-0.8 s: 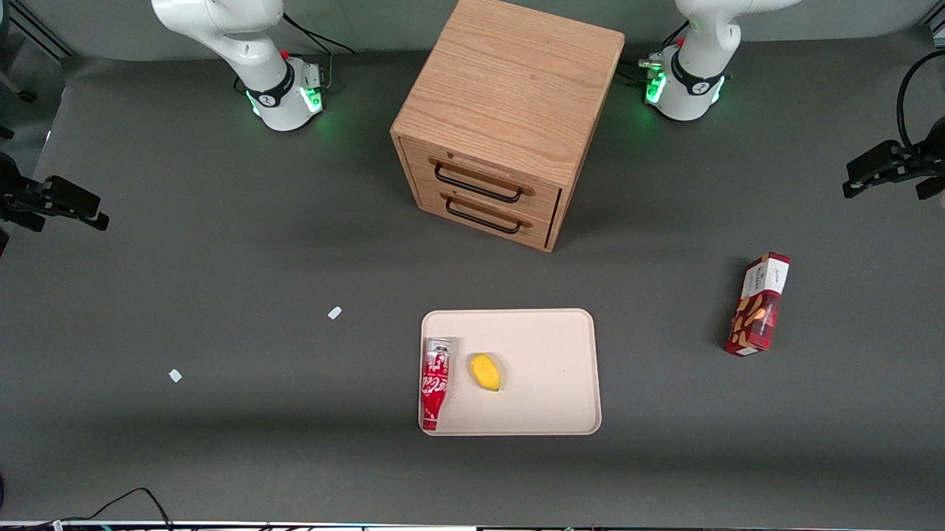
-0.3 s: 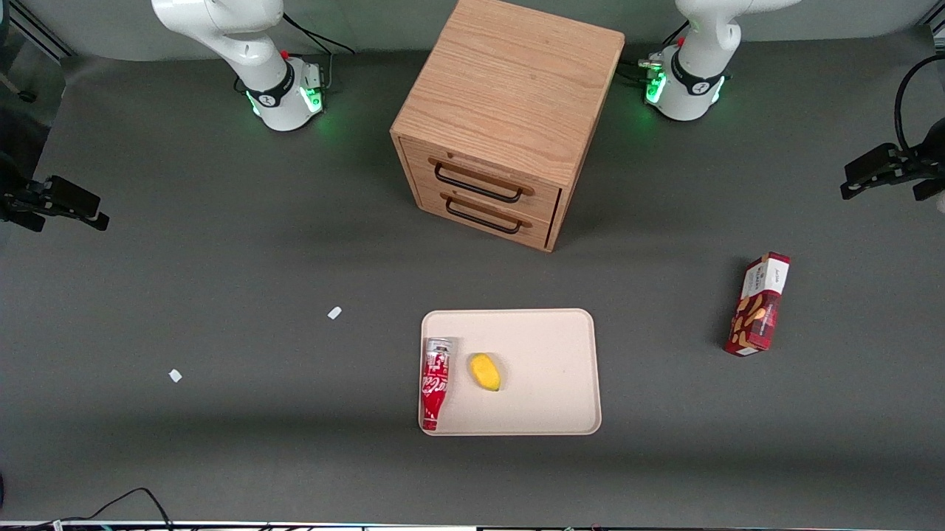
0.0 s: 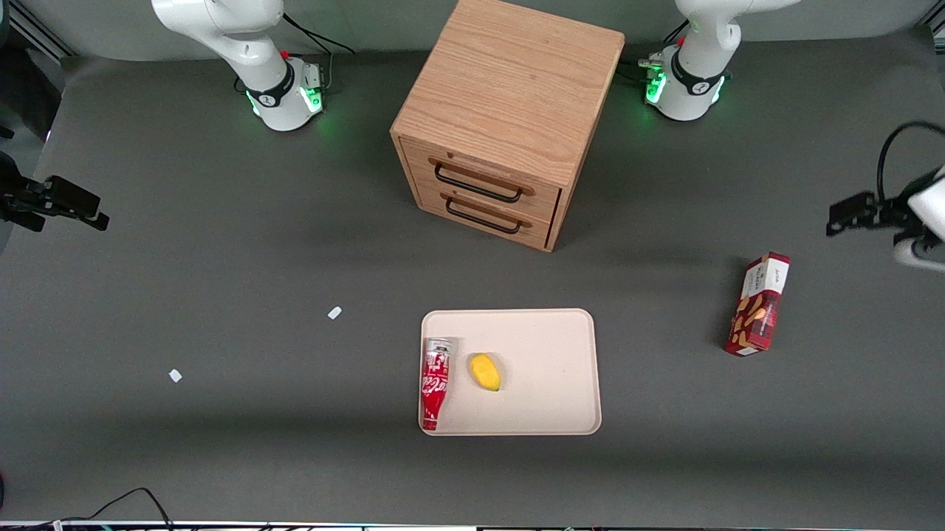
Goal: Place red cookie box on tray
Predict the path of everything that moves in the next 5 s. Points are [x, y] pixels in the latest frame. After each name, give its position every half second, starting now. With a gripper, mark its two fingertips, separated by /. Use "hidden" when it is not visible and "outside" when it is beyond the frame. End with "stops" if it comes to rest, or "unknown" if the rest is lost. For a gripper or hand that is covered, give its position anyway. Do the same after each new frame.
red cookie box: [758, 304] [758, 304] [758, 304] [758, 304] [766, 305] [759, 311] [689, 333] [620, 355] [598, 360] [585, 362] [580, 363]
right gripper: [827, 232]/[830, 211] [799, 289]/[802, 270] [754, 286]/[759, 272] [748, 294]/[752, 278] [754, 295]/[759, 280] [747, 300]/[751, 285] [674, 327]/[676, 312] [601, 353]/[601, 338] [578, 361]/[578, 347] [564, 367]/[564, 353] [609, 348]/[610, 334]

